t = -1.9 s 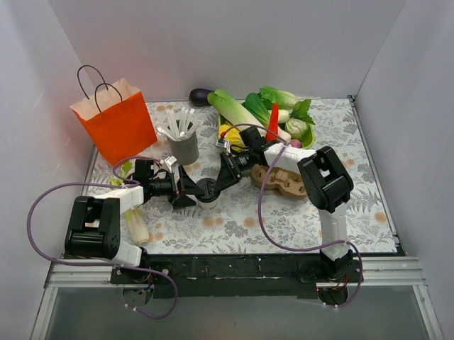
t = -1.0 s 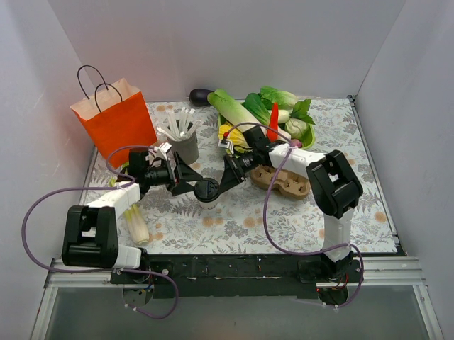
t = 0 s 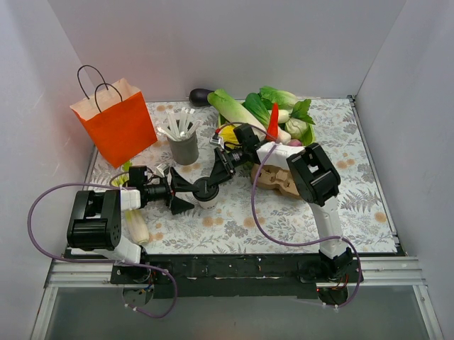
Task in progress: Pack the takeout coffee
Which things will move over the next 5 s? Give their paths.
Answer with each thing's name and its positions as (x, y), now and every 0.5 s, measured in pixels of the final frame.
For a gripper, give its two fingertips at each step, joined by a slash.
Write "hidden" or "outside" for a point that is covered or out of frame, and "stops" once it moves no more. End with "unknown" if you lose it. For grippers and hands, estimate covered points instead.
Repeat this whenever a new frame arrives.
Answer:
white coffee cup with black lid: (206, 193) (205, 193) (205, 194) (204, 194) (204, 194) (204, 195) (205, 198) (199, 197) stops
robot's left gripper: (193, 206)/(198, 189) (194, 208)/(197, 190) (194, 207)/(197, 190) (188, 193)/(194, 181) (174, 174)/(184, 165) (169, 174)/(181, 165) (169, 177)/(181, 167) stops
robot's right gripper: (208, 183)/(211, 185) (209, 186)/(211, 188) (209, 186)/(210, 189) (207, 188)/(209, 184) (211, 191)/(209, 173) (206, 194)/(202, 174) (205, 198)/(201, 178) (205, 197)/(199, 177) (204, 197)/(198, 177) (202, 202)/(195, 183) (202, 203)/(195, 184)

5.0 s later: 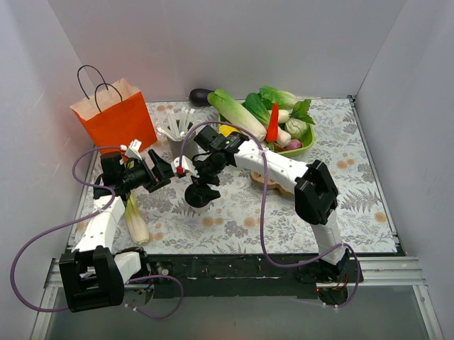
white coffee cup with black lid: (198, 198) (209, 193) (256, 160) (314, 154) (353, 162) stops
robot's right gripper: (202, 203)/(195, 184) (212, 196)/(207, 177) (244, 159)/(248, 142) (322, 149)/(340, 140) (347, 155)/(367, 154) (348, 157)/(370, 155) (350, 160)/(373, 160) (353, 140)/(377, 137) (285, 173)/(291, 161) (281, 180)/(286, 168) (281, 180)/(287, 168)

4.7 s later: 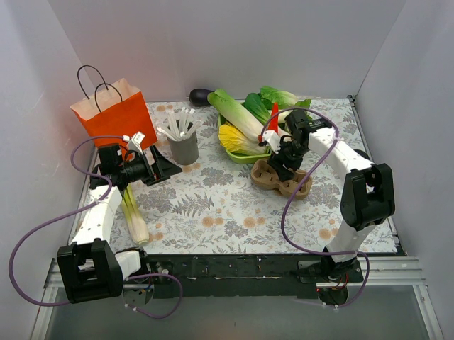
brown cardboard cup carrier: (281, 178) (281, 178) (281, 178) (281, 178) (288, 176) (294, 173) (294, 168) (297, 176) (311, 200) (328, 229) (331, 229)
brown cardboard cup carrier: (281, 180) (281, 180) (281, 180) (281, 180) (288, 177) (294, 174) (294, 169) (296, 177) (296, 181) stops
robot's left gripper: (170, 176)/(181, 169) (170, 175)/(182, 168) (170, 175)/(182, 167) (170, 175)/(182, 168) (171, 177)/(182, 169) (170, 176)/(182, 168) (171, 177)/(182, 168) (171, 177)/(182, 168) (172, 176)/(182, 168) (169, 170)/(181, 164) (128, 104)/(153, 112)
robot's right gripper: (281, 181)/(286, 168) (281, 180)/(287, 168) (281, 180)/(286, 168) (280, 182)/(284, 173) (281, 183)/(284, 176) (291, 179)/(295, 173) (294, 167)/(297, 162) (289, 155)/(292, 149) (314, 203)/(316, 196) (328, 231)/(329, 223) (327, 232)/(330, 210)

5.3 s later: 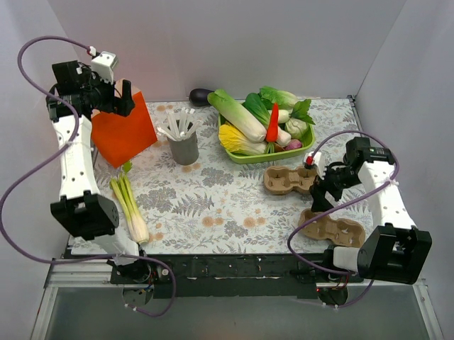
orange paper bag: (116, 122) (115, 123) (108, 127) (109, 140) (125, 157) (148, 175) (173, 187) (191, 180) (198, 177) (201, 177) (194, 180)
robot's left gripper: (108, 96)/(134, 104) (106, 100)/(125, 109) (112, 118)/(116, 120) (104, 115)/(105, 116) (122, 152)/(124, 153) (152, 165)/(153, 167) (190, 171)/(191, 174) (206, 170)/(206, 172) (213, 168)/(214, 172) (202, 171)/(206, 192) (205, 169)/(206, 193)
robot's right gripper: (311, 210)/(316, 190) (300, 206)/(306, 187) (298, 202)/(306, 184) (296, 185)/(304, 169) (291, 176)/(299, 161) (292, 172)/(301, 157) (293, 172)/(302, 157) (295, 176)/(303, 159) stops

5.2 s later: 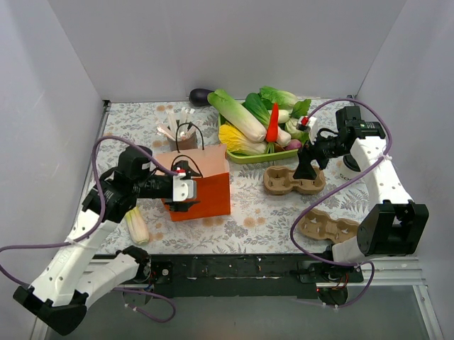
orange paper bag: (192, 181) (190, 184) (190, 184) (190, 184) (190, 184) (190, 184) (190, 185) (189, 186) (198, 189) (201, 186) (201, 186)
robot's left gripper: (201, 176)/(201, 201) (197, 184)/(195, 208) (185, 184)/(184, 208) (152, 154)/(168, 171) (162, 116)/(180, 130) (170, 134)/(179, 149) (176, 153)/(180, 163) (184, 161)/(185, 165) stops
robot's right gripper: (293, 176)/(301, 160) (276, 169)/(280, 149) (241, 168)/(240, 144) (245, 165)/(248, 146) (264, 160)/(273, 144) (273, 163)/(284, 148) (276, 164)/(287, 150) (304, 205)/(312, 191) (323, 233)/(325, 217) (330, 234)/(332, 219) (329, 233)/(330, 220)

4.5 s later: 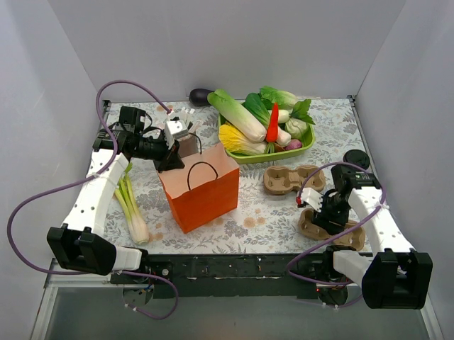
orange paper bag: (201, 186) (201, 186) (203, 185) (206, 187) (212, 182) (224, 192) stops
brown cardboard cup carrier: (331, 229) (331, 229) (332, 227) (323, 182) (260, 119) (235, 131) (226, 148) (223, 152) stops
robot's left gripper: (184, 165)/(185, 166) (185, 164)/(185, 165) (185, 164)/(186, 165) (190, 166)/(190, 167) (194, 161)/(195, 162) (210, 166)/(210, 168) (208, 145)/(215, 157) (174, 107)/(193, 117) (173, 112)/(192, 121) (172, 117)/(191, 126) (172, 121)/(191, 130)
robot's right gripper: (330, 234)/(332, 219) (329, 233)/(330, 220) (331, 233)/(331, 225) (321, 190)/(323, 182) (266, 116)/(268, 108) (238, 133)/(236, 124) (231, 151)/(229, 143) (225, 160)/(223, 152) (225, 157)/(223, 150) (224, 153)/(223, 147) (225, 153)/(223, 150)

